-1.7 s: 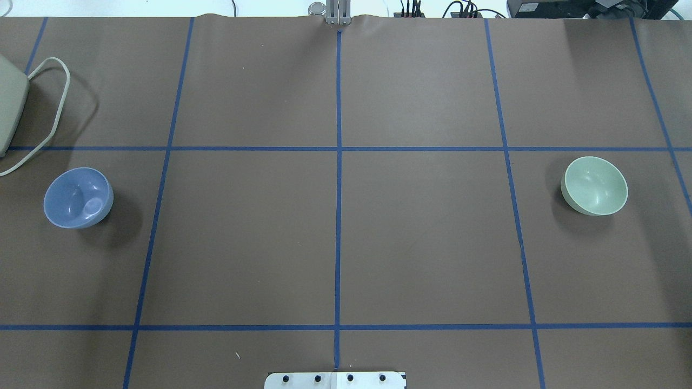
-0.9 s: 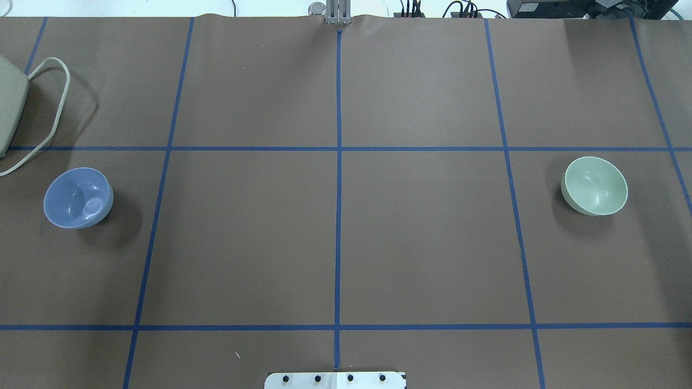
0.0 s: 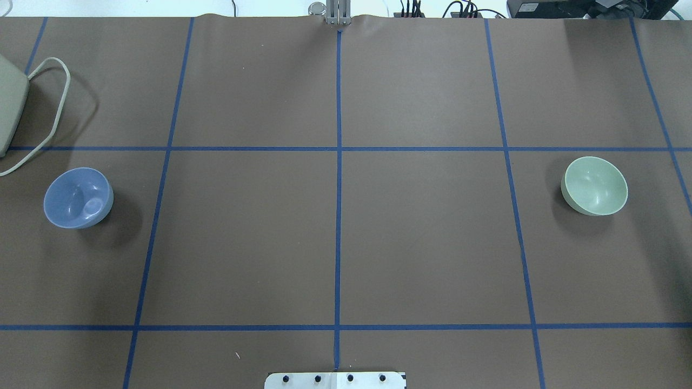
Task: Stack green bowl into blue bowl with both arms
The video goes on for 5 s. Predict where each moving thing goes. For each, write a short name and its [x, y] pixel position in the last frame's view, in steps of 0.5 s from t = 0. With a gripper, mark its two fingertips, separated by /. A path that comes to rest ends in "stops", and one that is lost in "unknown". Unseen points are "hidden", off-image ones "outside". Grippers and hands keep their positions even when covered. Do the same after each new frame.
blue bowl: [79, 198] [79, 198] [79, 198] [79, 198] [79, 198] [85, 196] [140, 178] [202, 158] [308, 184] [337, 196] [347, 198]
robot's left gripper: outside outside outside/[10, 163] [21, 181]/[56, 186] [38, 190]/[64, 195] [60, 191]/[62, 191] [84, 173]/[86, 173] [173, 158]/[175, 158] [280, 185]/[281, 185] [309, 196]/[311, 196] [317, 197]/[319, 197]

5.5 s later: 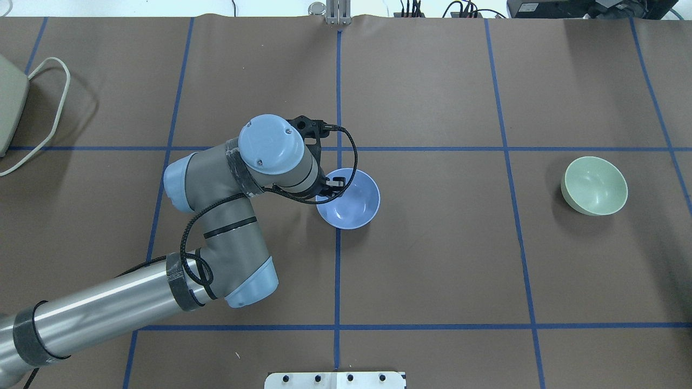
green bowl: [594, 186] [594, 186] [594, 186] [594, 186] [594, 186] [594, 186] [594, 186] [580, 178] [554, 163] [529, 148] [452, 158]
robot's left gripper: [310, 194]/[330, 195] [257, 154]/[300, 155] [96, 100]/[141, 112] outside outside outside outside outside outside outside outside
robot's right gripper: outside outside [638, 161]/[679, 159] [627, 171]/[669, 169] [615, 174]/[653, 170] [607, 177]/[634, 173] [612, 184]/[634, 181] [616, 186]/[625, 185] [611, 180]/[613, 180] [563, 151]/[565, 151] [458, 138]/[460, 138]

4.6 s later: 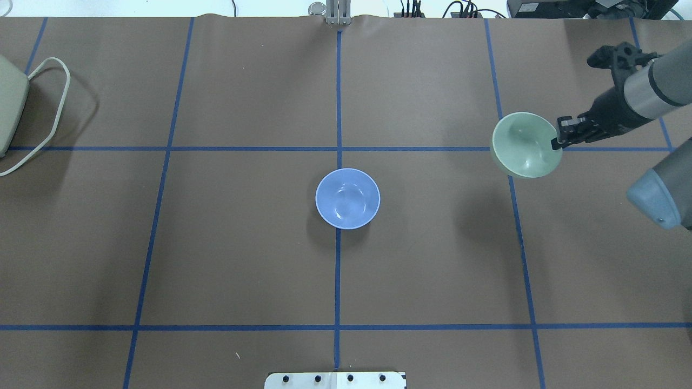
green bowl: [526, 146] [440, 159] [356, 173] [344, 183] [345, 192] stops
robot's right gripper: [552, 146]/[554, 146] [442, 141]/[445, 142] [376, 181]/[379, 182] [374, 198]/[376, 199] [375, 205]/[377, 205] [375, 205]/[379, 206] [377, 171]/[412, 180] [467, 113]/[509, 116] [622, 111]/[663, 107] outside outside

